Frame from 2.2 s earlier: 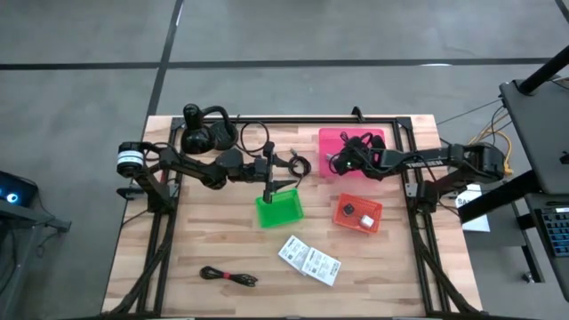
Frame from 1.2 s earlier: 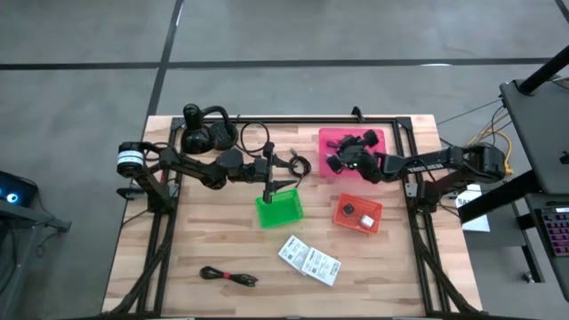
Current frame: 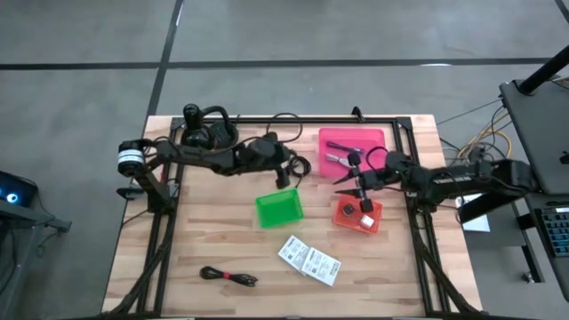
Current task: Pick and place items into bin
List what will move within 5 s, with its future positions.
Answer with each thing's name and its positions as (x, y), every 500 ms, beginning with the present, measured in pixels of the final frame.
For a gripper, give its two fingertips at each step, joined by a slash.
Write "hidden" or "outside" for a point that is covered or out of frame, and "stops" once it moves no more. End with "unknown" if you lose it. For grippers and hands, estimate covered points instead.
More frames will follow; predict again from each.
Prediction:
coiled black cable: (300, 166) (300, 166) (300, 166) (300, 166) (300, 166) (299, 167) (296, 168) (302, 164) (309, 160) (313, 156) (316, 153)
robot's left gripper: (295, 153)/(298, 164) (288, 151)/(293, 161) (285, 149)/(291, 156) (287, 157)/(293, 165) (287, 159)/(292, 167) (290, 160)/(293, 165) (291, 160)/(291, 160) (294, 149)/(294, 149) (306, 147)/(306, 148) (308, 140)/(308, 141) (311, 142)/(311, 142)
robot's right gripper: (333, 191)/(331, 185) (339, 191)/(337, 186) (338, 191)/(337, 186) (338, 191)/(337, 186) (338, 191)/(337, 186) (338, 191)/(337, 187) (338, 191)/(337, 187) (337, 190)/(336, 186) (332, 184)/(332, 173) (324, 169)/(327, 156) (321, 165)/(325, 152)

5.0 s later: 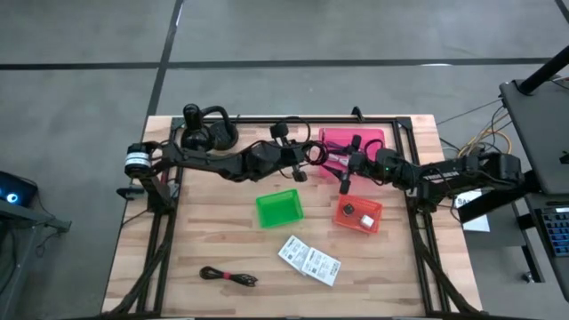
coiled black cable: (316, 153) (317, 154) (315, 157) (318, 161) (320, 156) (321, 151) (331, 142) (345, 140) (355, 140) (352, 150) (352, 151)
robot's left gripper: (311, 142)/(311, 142) (312, 143)/(312, 143) (310, 147)/(310, 147) (313, 151)/(313, 151) (315, 154)/(315, 155) (313, 153)/(315, 161) (308, 148)/(311, 158) (308, 148)/(311, 158) (308, 148)/(311, 158) (308, 148)/(311, 158) (305, 157)/(307, 167)
robot's right gripper: (321, 165)/(325, 152) (321, 172)/(322, 159) (321, 169)/(323, 158) (321, 170)/(322, 160) (322, 166)/(322, 164) (324, 159)/(324, 159) (335, 148)/(335, 148) (350, 145)/(351, 145) (356, 146)/(357, 146) (354, 147)/(358, 144) (352, 144)/(356, 141)

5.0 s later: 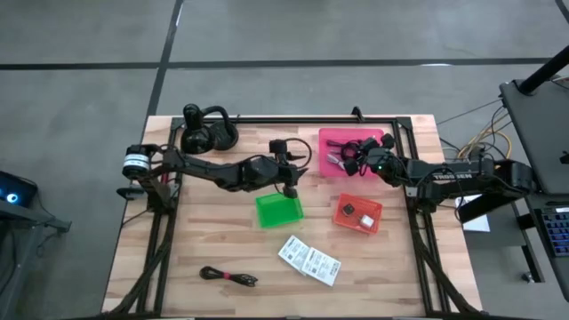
black cable with red tie: (228, 276) (228, 276) (228, 276) (228, 276) (228, 276) (228, 276) (228, 276) (232, 270) (236, 264) (244, 250) (259, 229)
robot's left gripper: (305, 157)/(307, 167) (292, 185)/(293, 196) (273, 248)/(270, 259) (260, 267)/(258, 279) (248, 266)/(249, 277) (238, 272)/(240, 283) (235, 272)/(236, 282) (235, 272)/(235, 279) (238, 270)/(238, 272) (251, 252)/(251, 254) (267, 235)/(267, 236)

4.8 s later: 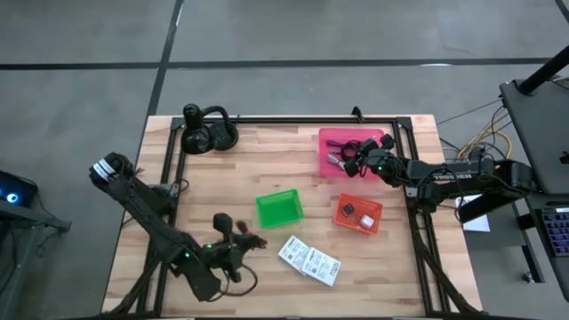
black cable with red tie: (250, 236) (272, 219) (280, 205) (284, 200) (286, 200) (287, 199) (290, 198) (291, 198) (301, 183) (313, 164) (325, 144)
robot's left gripper: (257, 237)/(257, 238) (276, 221)/(276, 223) (285, 202)/(286, 204) (286, 202)/(287, 204) (289, 203)/(289, 205) (289, 200)/(290, 202) (294, 199)/(294, 201) (294, 199)/(294, 201) (293, 195)/(294, 200) (287, 182)/(291, 196) (284, 184)/(288, 198)
robot's right gripper: (352, 145)/(355, 143) (344, 147)/(347, 144) (324, 184)/(323, 180) (315, 203)/(312, 194) (290, 199)/(286, 186) (286, 205)/(280, 192) (285, 206)/(280, 193) (283, 202)/(281, 197) (282, 197)/(282, 196) (285, 176)/(285, 175) (324, 145)/(325, 145)

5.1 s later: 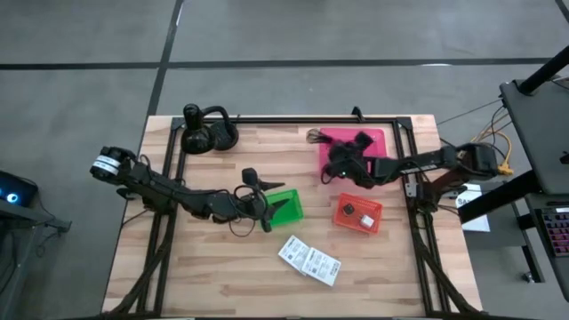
black cable with red tie: (327, 140) (337, 139) (348, 138) (343, 147) (341, 154) stops
robot's left gripper: (284, 184)/(288, 198) (283, 183)/(287, 197) (281, 181)/(285, 194) (279, 179)/(284, 192) (279, 178)/(283, 190) (280, 185)/(283, 196) (276, 215)/(277, 227) (262, 252)/(261, 265) (249, 271)/(246, 285) (248, 266)/(246, 280) (248, 265)/(246, 279)
robot's right gripper: (336, 142)/(337, 141) (351, 143)/(352, 143) (353, 142)/(355, 140) (350, 144)/(356, 139) (337, 143)/(342, 138) (316, 180)/(315, 174) (324, 223)/(320, 216) (323, 233)/(320, 226) (317, 238)/(316, 231) (313, 265)/(313, 257) (317, 281)/(317, 264)

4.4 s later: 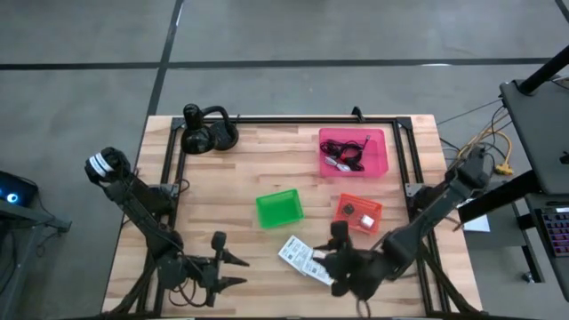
white labeled box: (321, 267) (321, 267) (321, 267) (321, 266) (322, 263) (323, 261) (321, 262) (320, 262) (311, 252) (299, 240) (289, 220)
robot's right gripper: (313, 256)/(313, 249) (316, 282)/(315, 265) (312, 284)/(313, 269) (314, 282)/(317, 268) (317, 276)/(320, 264) (318, 275)/(320, 264) (319, 270)/(319, 267) (318, 273)/(319, 270) (315, 272)/(316, 269) (304, 254)/(304, 251) (292, 230)/(291, 227)

